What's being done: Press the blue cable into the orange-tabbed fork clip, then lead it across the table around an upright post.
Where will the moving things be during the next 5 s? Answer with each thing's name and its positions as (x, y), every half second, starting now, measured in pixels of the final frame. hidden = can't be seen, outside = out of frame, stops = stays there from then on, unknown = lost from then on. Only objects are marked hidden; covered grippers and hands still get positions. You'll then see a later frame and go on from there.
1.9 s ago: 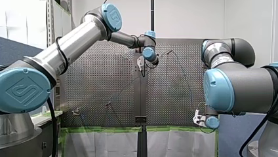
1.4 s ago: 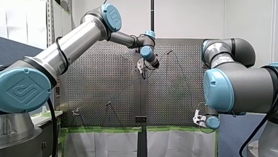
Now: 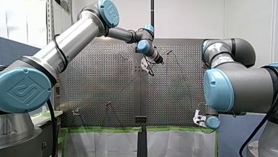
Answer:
robot's left gripper: (161, 61) (158, 57) (161, 51) (158, 35) (161, 41) (167, 46) (167, 46) (165, 47) (160, 48) stops

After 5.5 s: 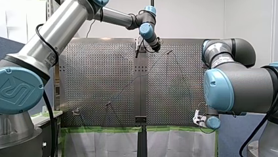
robot's left gripper: (158, 48) (158, 47) (154, 38) (150, 28) (145, 19) (141, 16) (141, 28) (140, 39) (137, 52) (131, 65) (125, 78)

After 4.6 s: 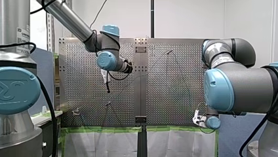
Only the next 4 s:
robot's left gripper: (130, 68) (124, 80) (125, 83) (126, 88) stops

